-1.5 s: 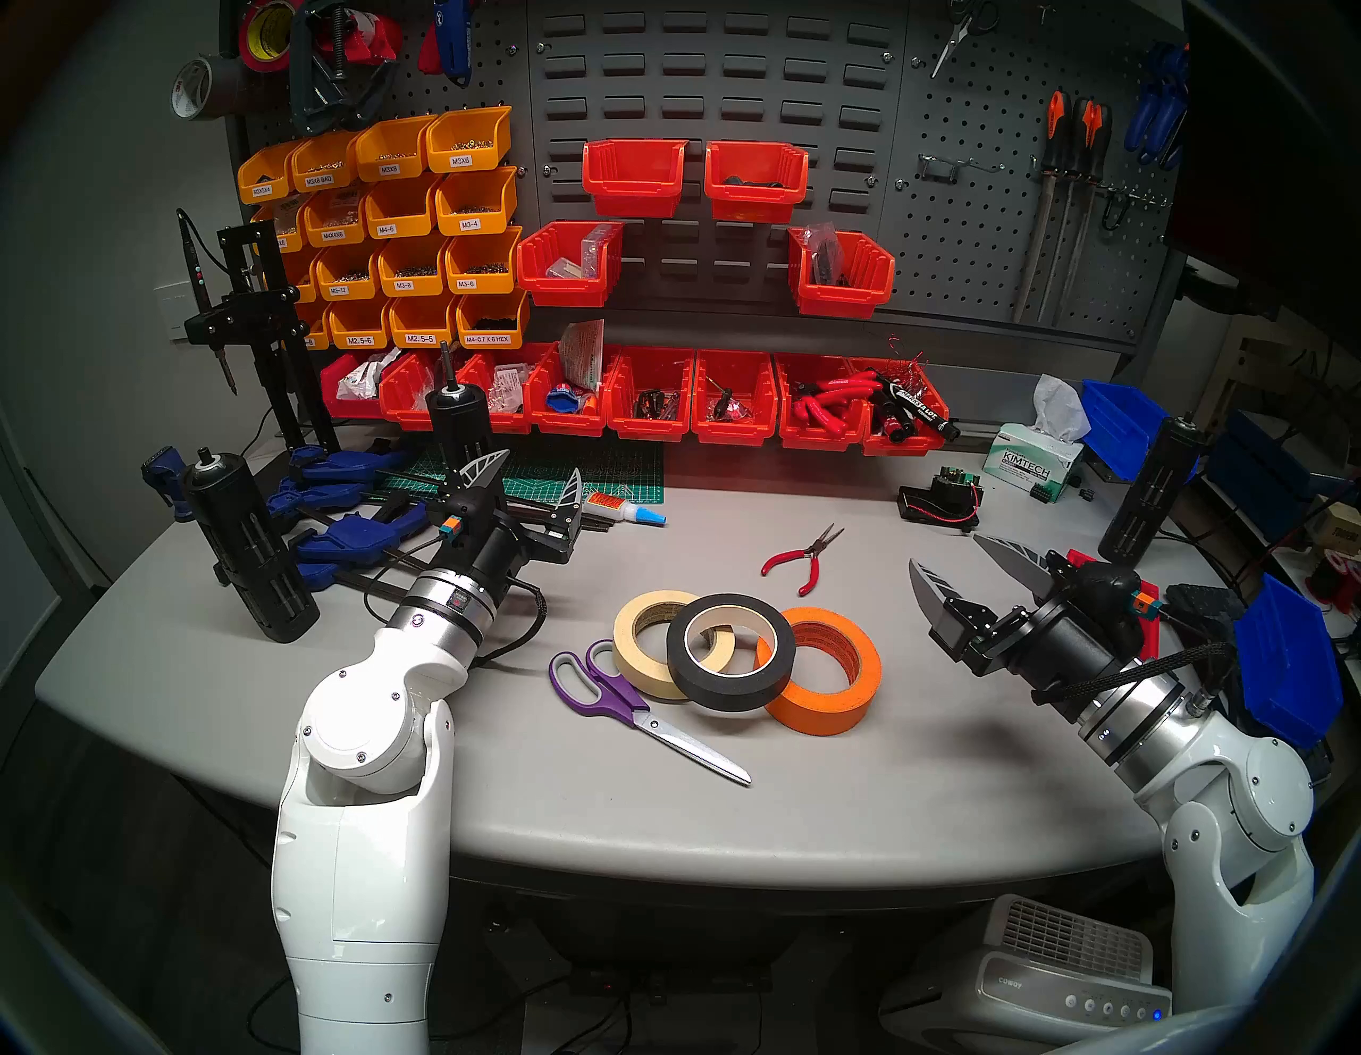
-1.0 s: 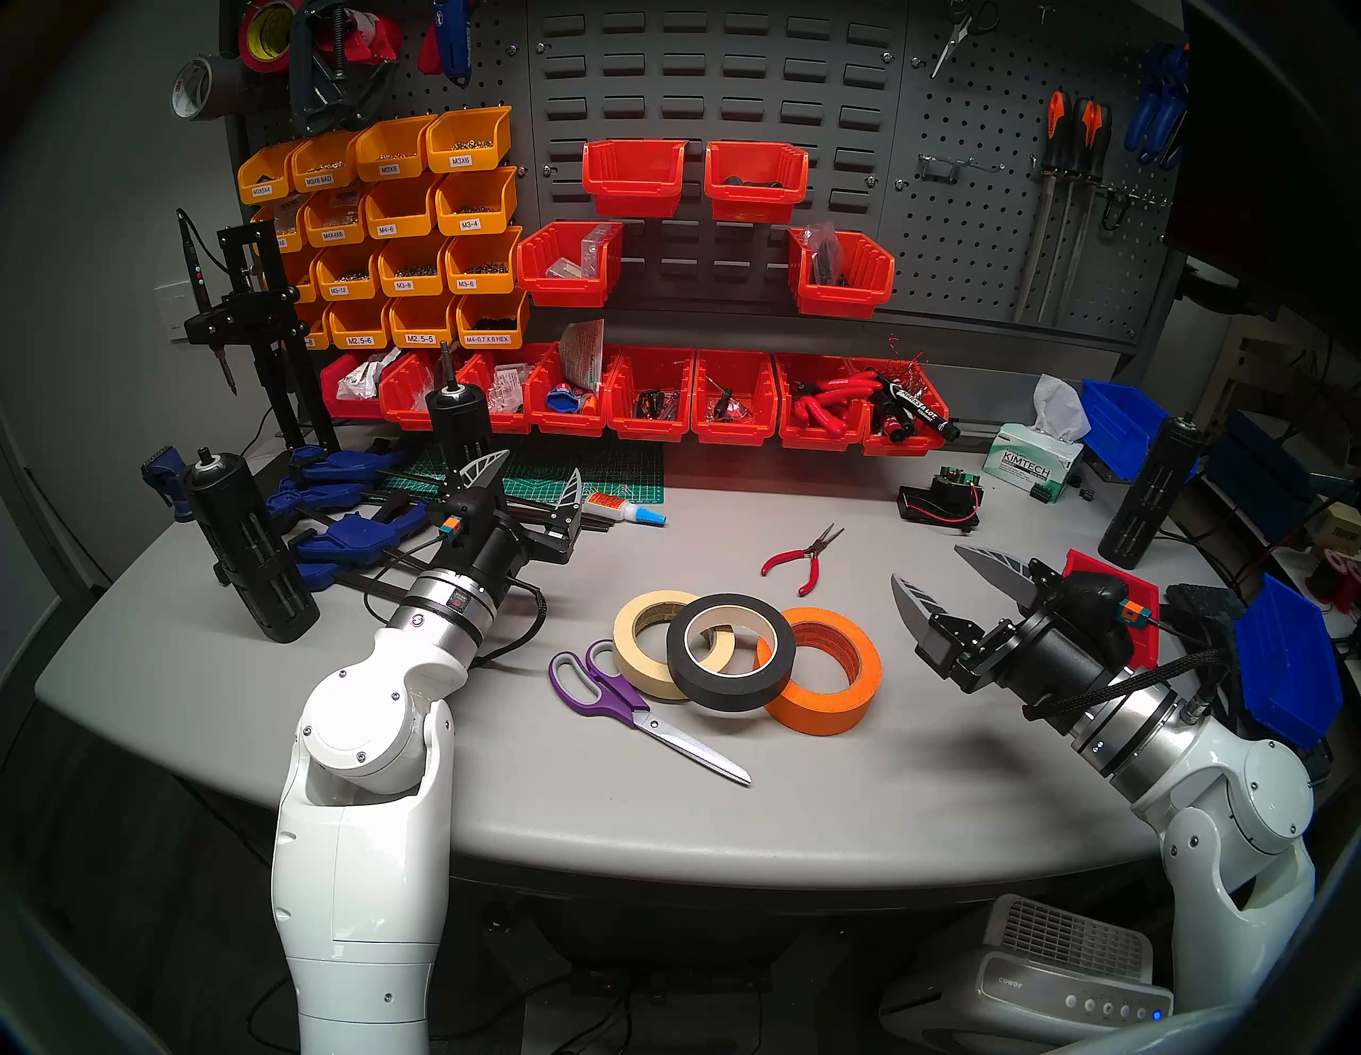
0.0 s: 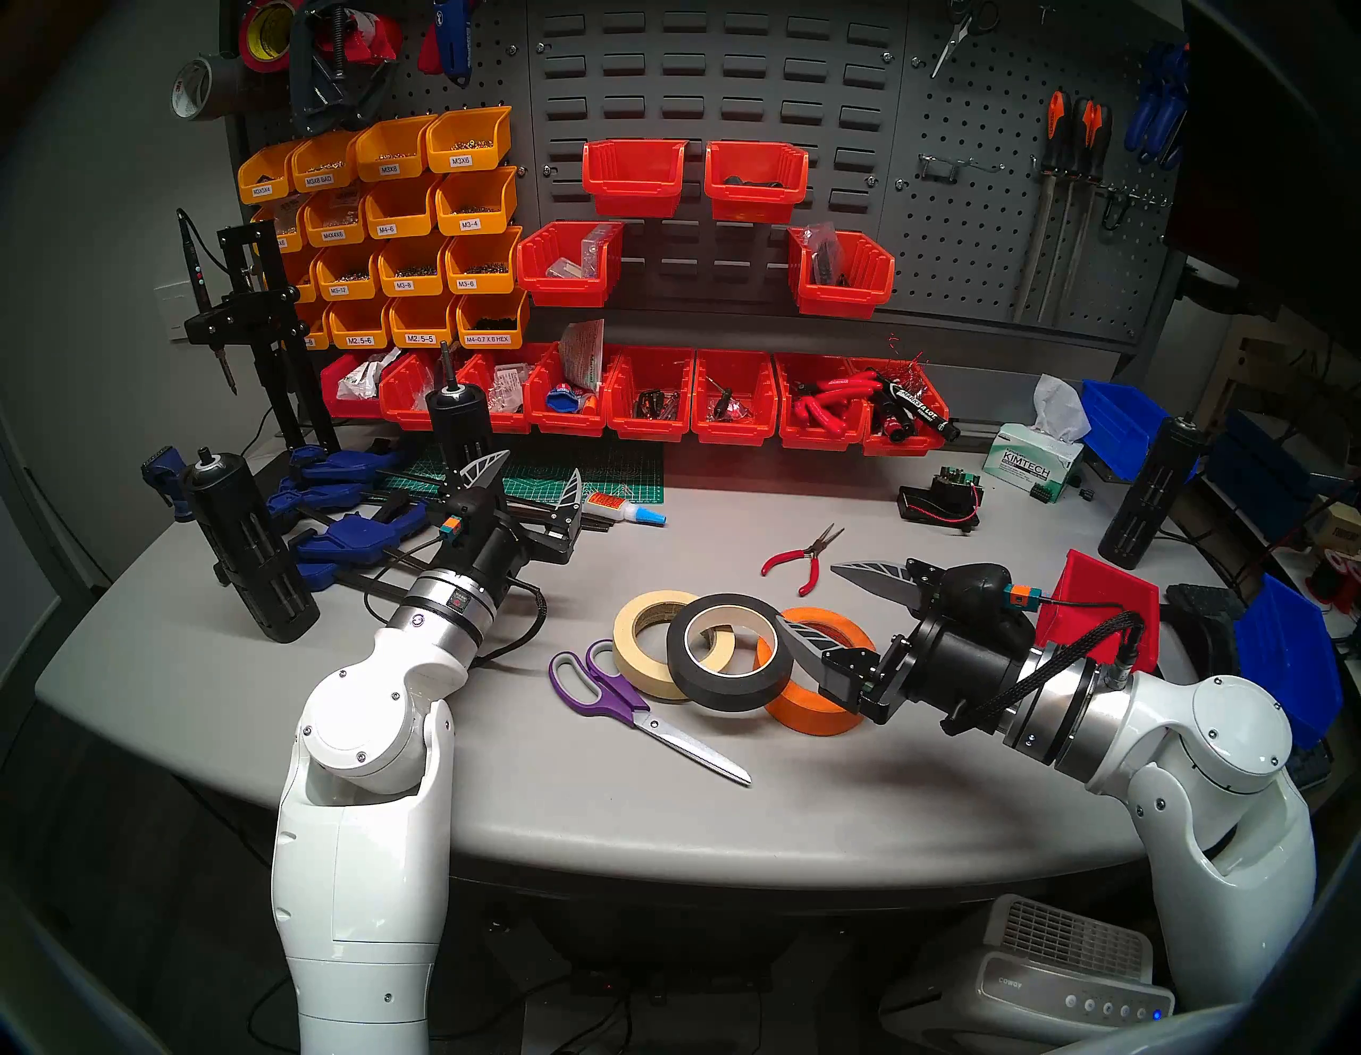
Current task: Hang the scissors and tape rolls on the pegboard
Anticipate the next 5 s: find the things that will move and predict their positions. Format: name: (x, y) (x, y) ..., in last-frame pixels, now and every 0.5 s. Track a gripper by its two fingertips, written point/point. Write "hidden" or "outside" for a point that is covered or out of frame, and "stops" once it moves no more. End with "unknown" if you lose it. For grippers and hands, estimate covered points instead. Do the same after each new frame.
black tape roll: (729, 651) (729, 651) (729, 651) (733, 648) (738, 644) (744, 640) (757, 594) (798, 492) (891, 348) (948, 263) (987, 209)
orange tape roll: (819, 670) (819, 670) (819, 670) (817, 663) (815, 651) (813, 639) stops
robot's right gripper: (870, 588)/(820, 641) (845, 582)/(796, 637) (825, 577)/(777, 634) (814, 581)/(769, 633) (794, 583)/(764, 621) (794, 589)/(782, 606) (805, 562)/(802, 566) (867, 456)/(864, 458) (979, 328)/(976, 329) (1036, 262)/(1032, 263) (1074, 225)/(1070, 225)

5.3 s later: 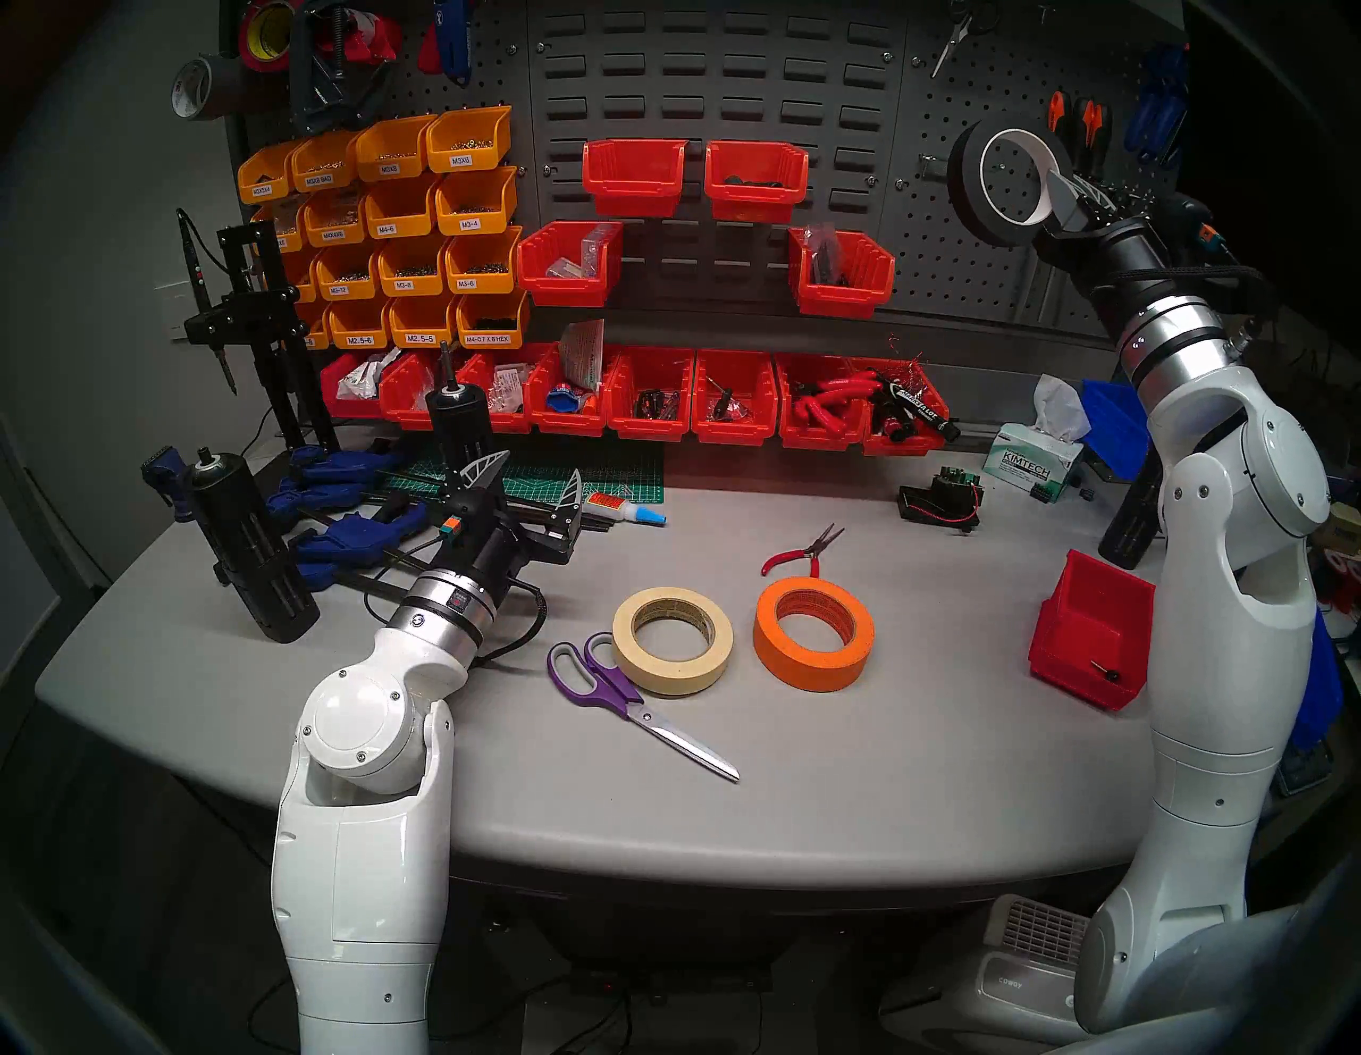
black tape roll: (1010, 181) (1002, 183) (995, 178) (987, 176) (976, 184) (965, 183) stops
robot's right gripper: (1085, 202)/(1081, 201) (1070, 204)/(1066, 203) (1064, 188)/(1060, 187) (1050, 189)/(1046, 188) (1033, 196)/(1031, 195) (1018, 199)/(1015, 198) (1015, 194)/(1013, 193) (1016, 204)/(1013, 204) (1037, 214)/(985, 205) (1059, 210)/(1005, 200) (1077, 220)/(1024, 213)

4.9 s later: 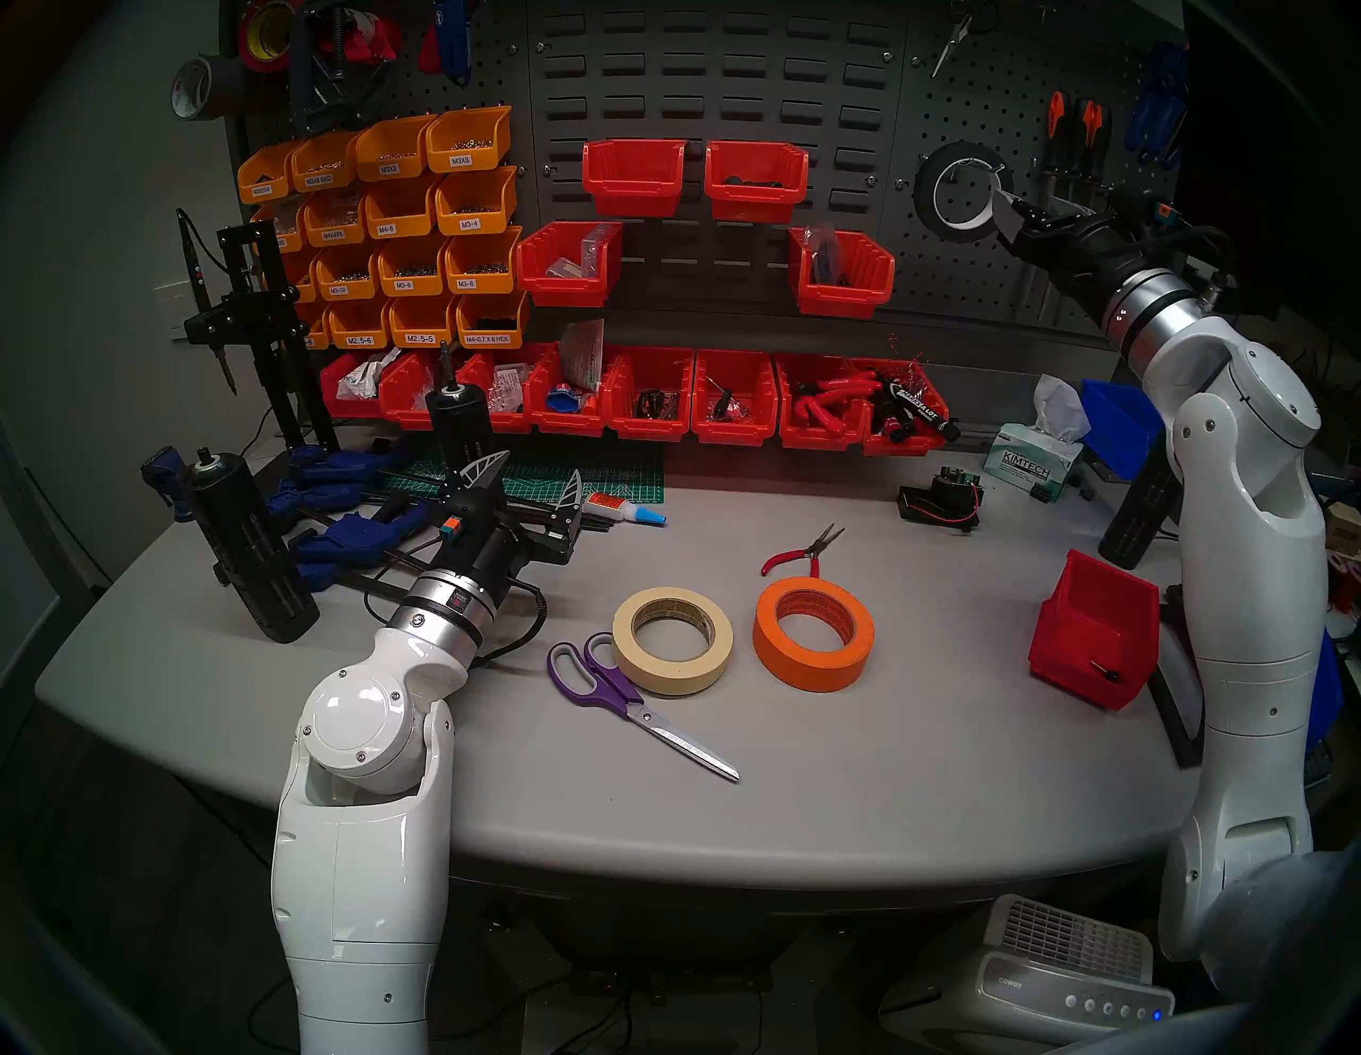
robot's right gripper: (1076, 218)/(1023, 210) (1069, 251)/(1018, 253) (1023, 336)/(977, 351) (986, 429)/(943, 455) (957, 491)/(921, 523) (926, 534)/(892, 570) (929, 547)/(894, 582) (914, 576)/(881, 611) (896, 589)/(864, 624) (887, 592)/(857, 625) (885, 590)/(855, 622)

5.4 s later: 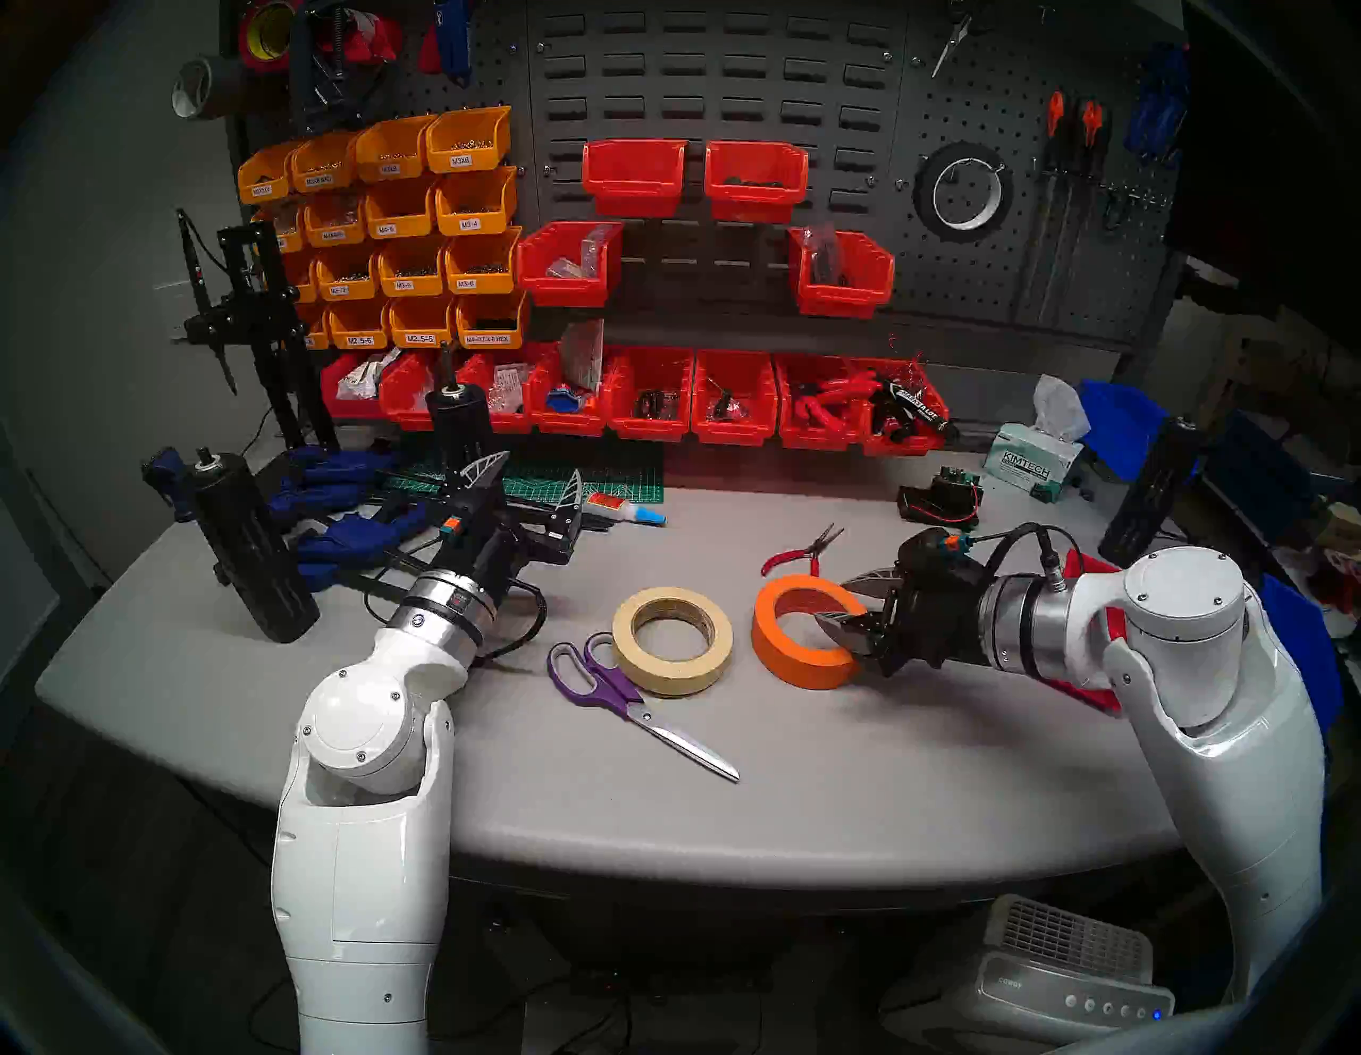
orange tape roll: (810, 632) (808, 636) (812, 632) (831, 570) (870, 471) (921, 358) (976, 263) (1007, 212) (1014, 188) (1016, 175) (1005, 177)
robot's right gripper: (874, 592)/(846, 623) (868, 589)/(843, 618) (866, 592)/(862, 597) (894, 541)/(891, 544) (949, 450)/(946, 452) (1008, 344)/(1005, 345) (1076, 253)/(1072, 254) (1098, 209)/(1094, 209) (1095, 190)/(1091, 189) (1086, 188)/(1082, 187) (1071, 188)/(1067, 187)

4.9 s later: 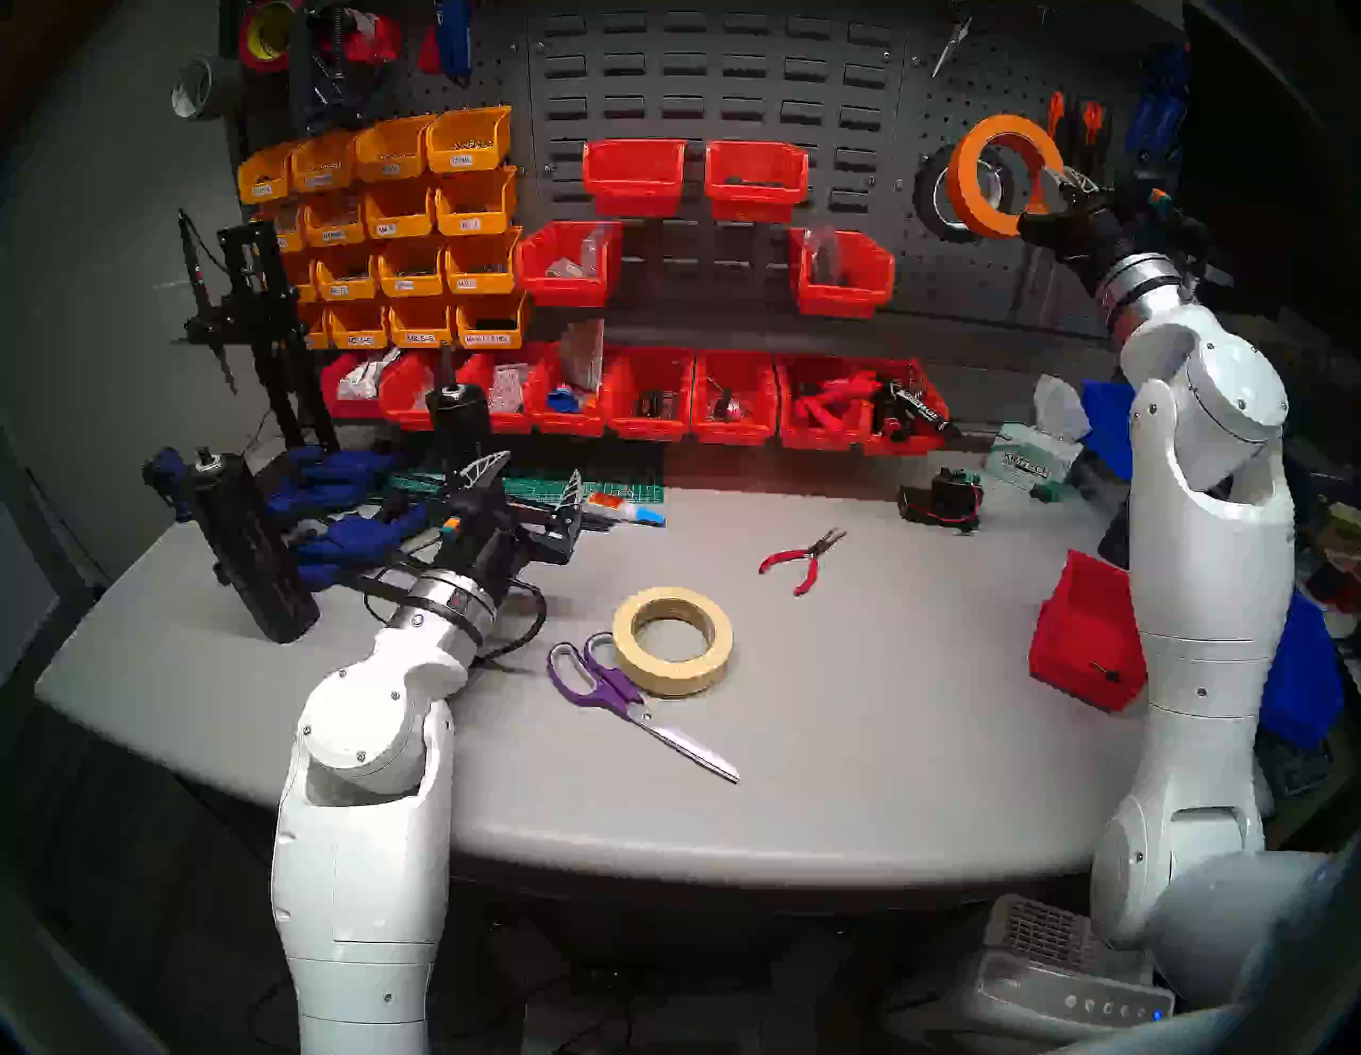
orange tape roll: (1006, 177) (1000, 181) (987, 190) (979, 192) (974, 186) (976, 188) (968, 189) stops
robot's right gripper: (1073, 188)/(1069, 188) (1065, 192)/(1061, 192) (1050, 210)/(1047, 210) (1039, 215)/(1036, 214) (1037, 203)/(1033, 203) (1038, 207)/(1035, 207) (1027, 202)/(1024, 201) (1018, 203)/(1015, 203) (1019, 201)/(1017, 201) (1050, 191)/(1005, 190) (1075, 215)/(1021, 217)

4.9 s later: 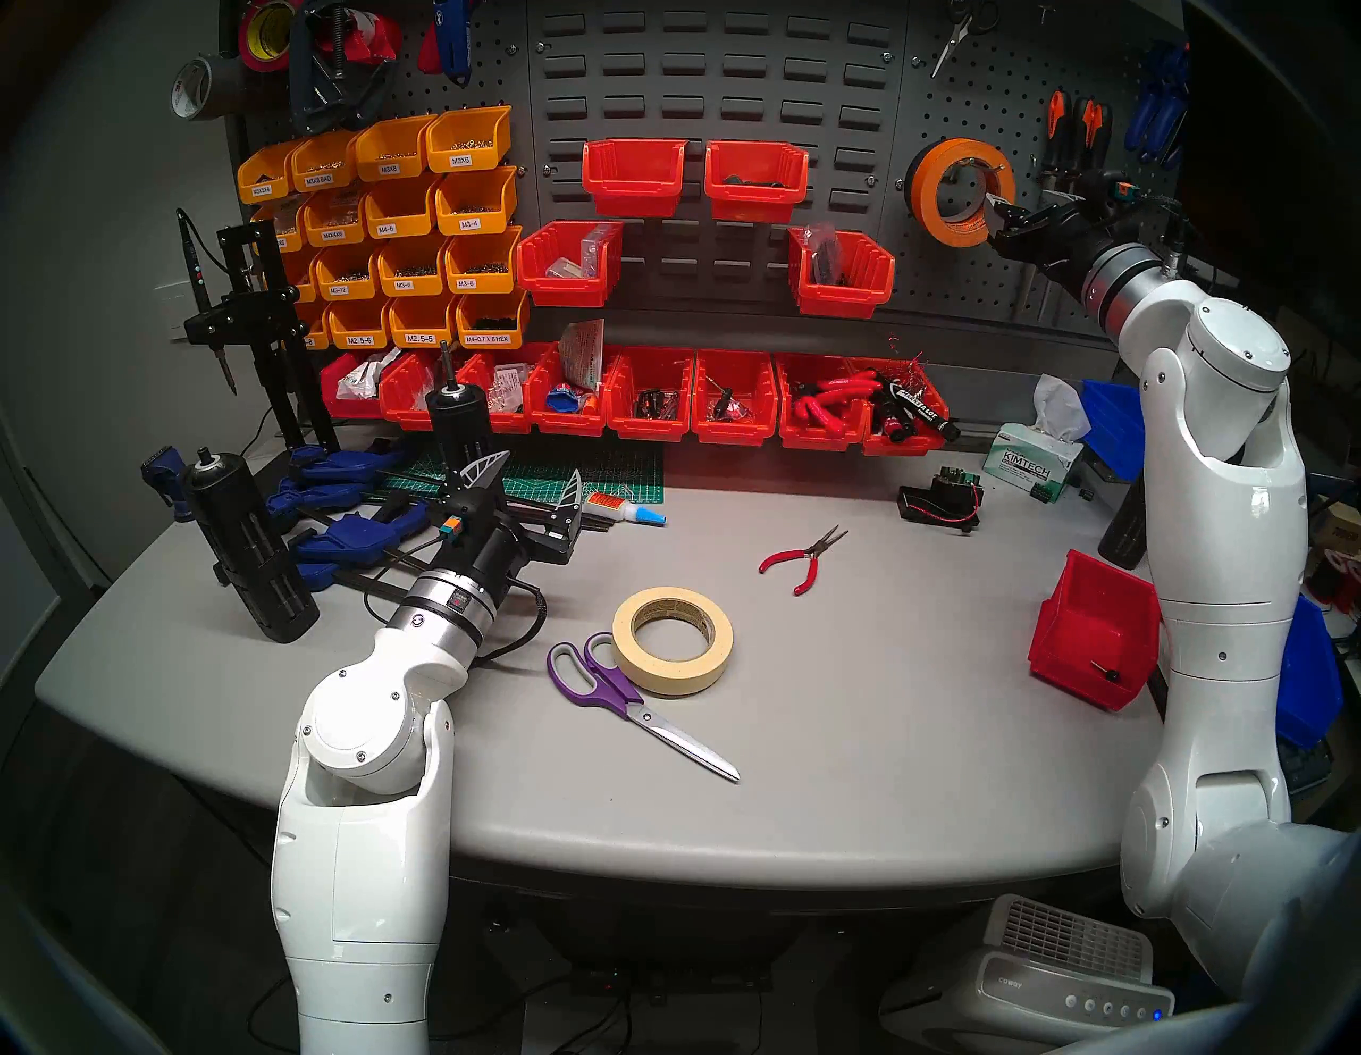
robot's right gripper: (1067, 208)/(1012, 210) (1085, 237)/(1033, 246) (1058, 302)/(1015, 321) (1033, 395)/(1002, 429) (989, 466)/(966, 505) (980, 480)/(957, 533) (984, 472)/(954, 541) (927, 513)/(907, 595) (863, 583)/(855, 680) (822, 663)/(822, 770) (795, 719)/(795, 830)

